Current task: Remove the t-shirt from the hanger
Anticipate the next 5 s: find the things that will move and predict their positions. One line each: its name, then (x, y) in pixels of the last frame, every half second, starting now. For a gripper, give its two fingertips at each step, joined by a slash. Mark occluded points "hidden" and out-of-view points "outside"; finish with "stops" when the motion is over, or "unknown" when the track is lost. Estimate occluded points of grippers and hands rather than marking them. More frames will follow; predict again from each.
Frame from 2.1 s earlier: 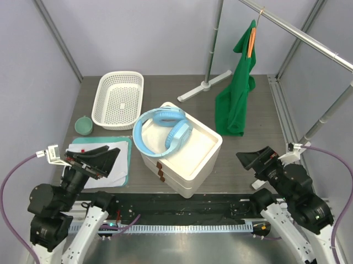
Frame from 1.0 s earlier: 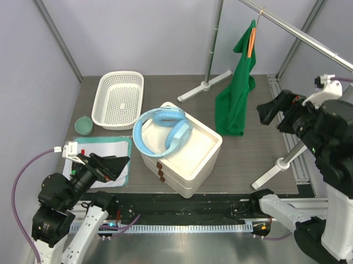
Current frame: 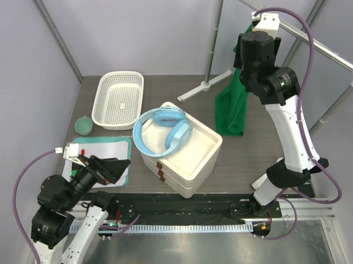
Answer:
green t-shirt: (236, 92) (236, 92) (237, 92) (238, 92) (239, 91) (241, 92) (240, 91) (241, 115) (244, 131) (248, 142) (251, 149)
orange hanger: (252, 44) (252, 44) (252, 44) (253, 45) (256, 46) (257, 48) (254, 51) (253, 82) (254, 102) (258, 112) (260, 116)
robot's left gripper: (118, 157)/(129, 158) (121, 157)/(132, 157) (122, 155)/(131, 154) (121, 153)/(130, 153) (121, 153)/(130, 153) (121, 153)/(131, 152) (123, 152)/(133, 151) (141, 122)/(146, 120) (216, 98)/(228, 100) (227, 94)/(241, 98) (234, 102)/(249, 107)
robot's right gripper: (245, 55)/(264, 57) (244, 46)/(257, 48) (253, 41)/(263, 43) (249, 42)/(256, 43) (250, 46)/(251, 46) (257, 47)/(258, 47) (256, 52)/(257, 52) (254, 90)/(255, 90) (254, 103)/(255, 103) (262, 114)/(263, 114) (261, 118)/(262, 118)

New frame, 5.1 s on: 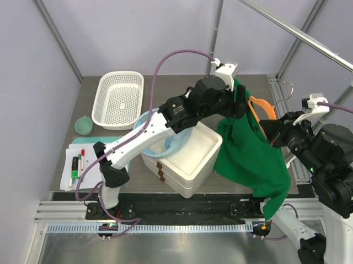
green t-shirt: (252, 150) (252, 153) (253, 154) (249, 151) (247, 152) (246, 152) (244, 148) (243, 148) (242, 152) stops
orange hanger: (261, 117) (263, 121) (267, 126) (266, 132) (267, 139) (265, 137) (263, 136) (261, 137) (260, 138) (262, 139) (264, 140)
robot's left gripper: (234, 102)/(248, 107) (244, 102)/(244, 102) (241, 105)/(241, 105) (239, 87)/(239, 87) (241, 92)/(241, 92) (246, 87)/(246, 87) (236, 82)/(236, 82) (236, 85)/(236, 85) (230, 84)/(230, 84) (223, 89)/(223, 89) (229, 90)/(229, 90)
robot's right gripper: (261, 119)/(263, 119) (264, 125)/(265, 125) (267, 132)/(269, 131) (267, 143)/(268, 143) (266, 149)/(267, 149) (264, 148)/(265, 148) (261, 148)/(262, 148) (259, 150)/(260, 150) (258, 150)/(258, 149) (259, 152)/(260, 151) (261, 151)/(261, 151)

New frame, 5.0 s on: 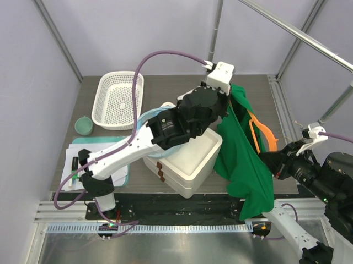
green t-shirt: (243, 153) (240, 149) (238, 142) (237, 144) (238, 148) (243, 152) (242, 144) (244, 151) (247, 153) (251, 155) (243, 147)
orange hanger: (264, 140) (257, 133) (256, 132) (254, 134) (256, 139) (264, 145) (265, 141) (263, 138) (268, 141) (277, 137) (268, 118)
robot's left gripper: (228, 90)/(228, 90) (232, 88)/(232, 88) (228, 75)/(228, 75) (228, 76)/(228, 76) (219, 83)/(219, 83) (219, 89)/(219, 89) (232, 74)/(232, 74) (232, 80)/(232, 80) (233, 83)/(233, 83) (226, 90)/(226, 90) (224, 90)/(224, 90)
robot's right gripper: (261, 151)/(262, 151) (254, 145)/(255, 144) (253, 146)/(254, 145) (251, 147)/(252, 146) (256, 153)/(257, 153) (264, 157)/(264, 157) (263, 154)/(263, 153) (261, 152)/(262, 152) (266, 153)/(266, 153) (284, 153)/(285, 152) (271, 139)/(272, 139)

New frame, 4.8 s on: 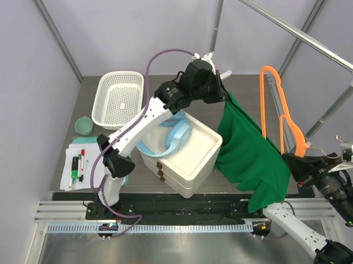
green t-shirt: (252, 157) (235, 137) (221, 124) (220, 123) (217, 124) (217, 128) (217, 135) stops
orange hanger: (283, 134) (253, 102) (227, 69) (235, 50) (234, 45) (256, 67) (264, 122) (256, 136) (253, 139) (246, 133) (241, 133)
robot's left gripper: (228, 95)/(228, 95) (215, 83)/(215, 83) (215, 83)/(215, 83) (213, 83)/(213, 83) (215, 84)/(215, 84) (211, 86)/(222, 86) (215, 95)/(229, 97) (236, 113)/(251, 112) (244, 107)/(254, 104) (255, 99)/(255, 99) (243, 99)/(243, 99)
robot's right gripper: (284, 152)/(285, 152) (252, 119)/(253, 119) (233, 89)/(234, 89) (236, 64)/(237, 64) (236, 57)/(237, 57) (259, 81)/(260, 81) (267, 132)/(268, 132) (257, 143)/(258, 143) (256, 145)/(257, 145) (252, 149)/(260, 146) (255, 163)/(272, 156)

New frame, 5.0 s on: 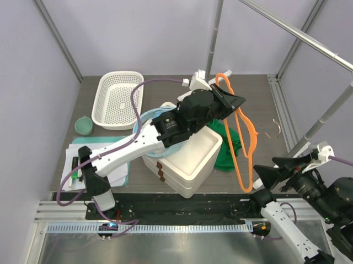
orange hanger: (240, 133) (241, 133) (240, 132) (248, 122) (250, 96) (246, 68) (247, 56) (255, 56) stops
robot's left gripper: (243, 99)/(243, 99) (236, 96)/(237, 95) (236, 94)/(236, 93) (231, 96)/(243, 85) (194, 102)/(203, 102) (159, 125)/(165, 131) (150, 129)/(157, 134) (155, 129)/(163, 134) (152, 127)/(160, 130) (155, 125)/(166, 126) (161, 125)/(174, 126)
robot's right gripper: (255, 163)/(272, 156) (247, 162)/(254, 158) (245, 160)/(247, 159) (251, 150)/(252, 150) (251, 118)/(252, 118) (242, 84)/(243, 84) (242, 68)/(243, 69) (241, 70)/(243, 71) (235, 72)/(255, 82) (248, 116)/(270, 122) (227, 138)/(246, 143)

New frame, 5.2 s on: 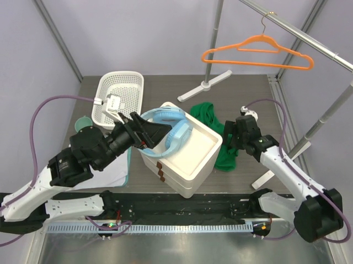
green t-shirt: (217, 136) (217, 136) (217, 136) (219, 135) (239, 133) (241, 112) (244, 120) (248, 127) (227, 90) (139, 38) (103, 68)
robot's left gripper: (158, 124)/(170, 125) (154, 124)/(166, 125) (146, 122)/(156, 123) (146, 123)/(158, 125) (179, 115)/(196, 123) (215, 107)/(232, 124) (231, 107)/(244, 130) (250, 121)/(251, 122) (229, 86)/(230, 87) (138, 28)/(139, 28) (99, 53)/(100, 53)
robot's right gripper: (223, 139)/(241, 143) (213, 141)/(230, 143) (214, 150)/(230, 153) (230, 144)/(231, 145) (242, 124)/(243, 124) (249, 100)/(250, 101) (242, 107)/(243, 108) (246, 112)/(250, 112) (282, 120)/(293, 119) (263, 129)/(278, 129) (257, 135)/(273, 135)

